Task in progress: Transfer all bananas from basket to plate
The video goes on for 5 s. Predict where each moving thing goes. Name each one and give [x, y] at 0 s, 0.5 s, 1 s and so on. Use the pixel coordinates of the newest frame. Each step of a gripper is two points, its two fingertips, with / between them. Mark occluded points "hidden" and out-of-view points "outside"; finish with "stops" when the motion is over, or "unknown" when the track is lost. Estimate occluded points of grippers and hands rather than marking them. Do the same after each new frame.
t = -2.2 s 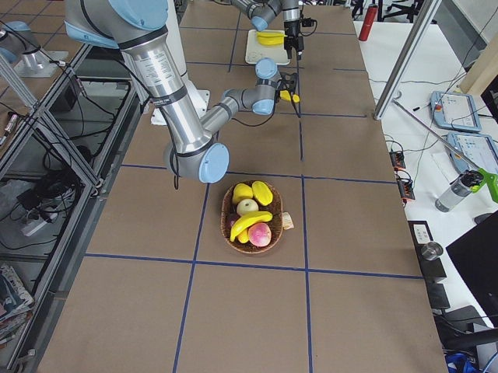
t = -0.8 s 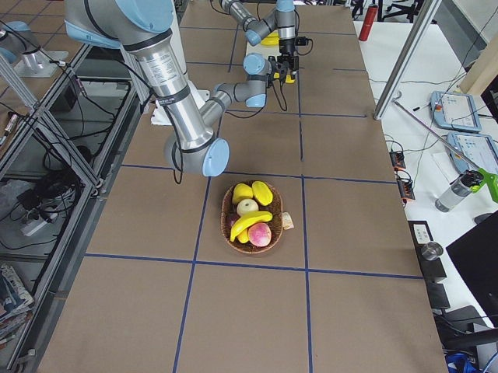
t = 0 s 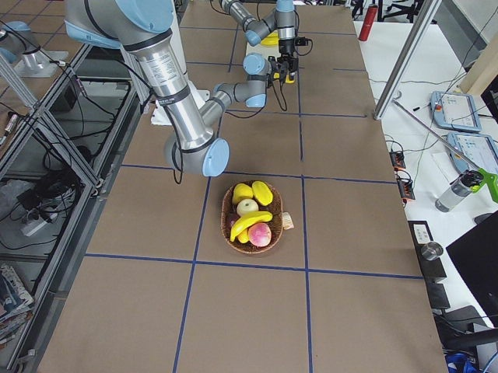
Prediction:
yellow banana: [284, 78] [284, 78] [284, 78] [285, 77] [287, 69] [290, 52] [286, 47] [279, 46] [274, 46] stops
robot's left gripper: [284, 79]/[290, 80] [284, 79]/[289, 80] [284, 80]/[288, 80] [285, 78]/[289, 79] [290, 72]/[294, 73] [297, 53]/[302, 54] [288, 41]/[292, 43] [283, 39]/[286, 40] [280, 36]/[288, 40] [281, 32]/[289, 35] [284, 35]/[292, 38]
robot's right gripper: [275, 70]/[273, 78] [275, 70]/[273, 78] [275, 70]/[273, 78] [277, 65]/[274, 83] [284, 75]/[279, 93] [287, 91]/[283, 107] [286, 101]/[285, 116] [287, 106]/[286, 120] [287, 110]/[287, 124] [273, 127]/[275, 141] [254, 164]/[261, 179]

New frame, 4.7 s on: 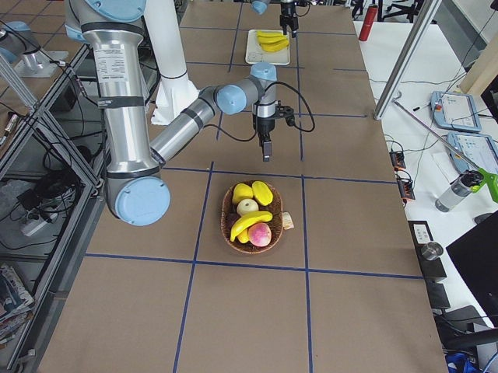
yellow banana: [249, 222] [249, 222] [249, 222] [250, 221] [253, 217] [262, 200] [277, 172] [292, 145] [292, 119] [293, 94] [290, 85]
robot's left gripper: [284, 33]/[292, 36] [284, 36]/[292, 38] [284, 36]/[291, 39] [284, 36]/[291, 39] [283, 37]/[291, 40] [283, 38]/[291, 41] [285, 40]/[292, 43] [285, 49]/[293, 51] [287, 55]/[296, 56] [287, 64]/[298, 64] [288, 75]/[300, 73]
robot's right gripper: [263, 144]/[266, 159] [249, 182]/[259, 197] [244, 209]/[257, 224] [243, 216]/[253, 229] [244, 218]/[250, 225] [248, 207]/[254, 215] [271, 175]/[276, 183] [283, 131]/[286, 139] [285, 100]/[286, 108] [282, 86]/[282, 94] [276, 76]/[276, 84]

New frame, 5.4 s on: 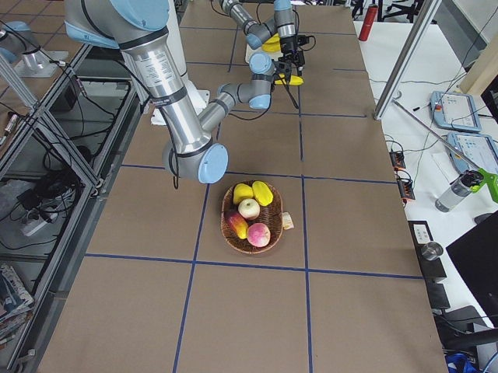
yellow banana: [287, 81] [287, 81] [286, 81] [288, 76] [289, 72] [285, 64] [280, 54] [276, 48] stops
robot's left gripper: [286, 79]/[298, 77] [283, 84]/[294, 82] [285, 85]/[290, 84] [287, 84]/[291, 83] [291, 79]/[295, 78] [296, 65]/[300, 66] [288, 51]/[292, 52] [281, 46]/[284, 47] [277, 42]/[284, 46] [282, 23]/[287, 27] [285, 1]/[284, 7]
robot's right gripper: [274, 74]/[274, 83] [274, 74]/[273, 82] [274, 74]/[273, 83] [275, 69]/[273, 87] [281, 79]/[278, 97] [284, 95]/[281, 111] [285, 111]/[286, 124] [288, 118]/[290, 131] [289, 119]/[291, 132] [294, 130]/[298, 144] [295, 159]/[303, 176]

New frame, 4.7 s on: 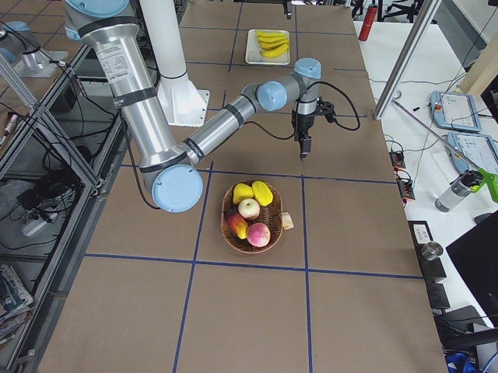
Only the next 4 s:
robot's left gripper: [284, 11]/[287, 16] outside/[279, 2] outside outside outside stops
robot's right gripper: [297, 143]/[303, 159] [291, 175]/[300, 195] [273, 217]/[282, 241] [267, 241]/[274, 267] [269, 238]/[275, 265] [268, 240]/[273, 266] stops

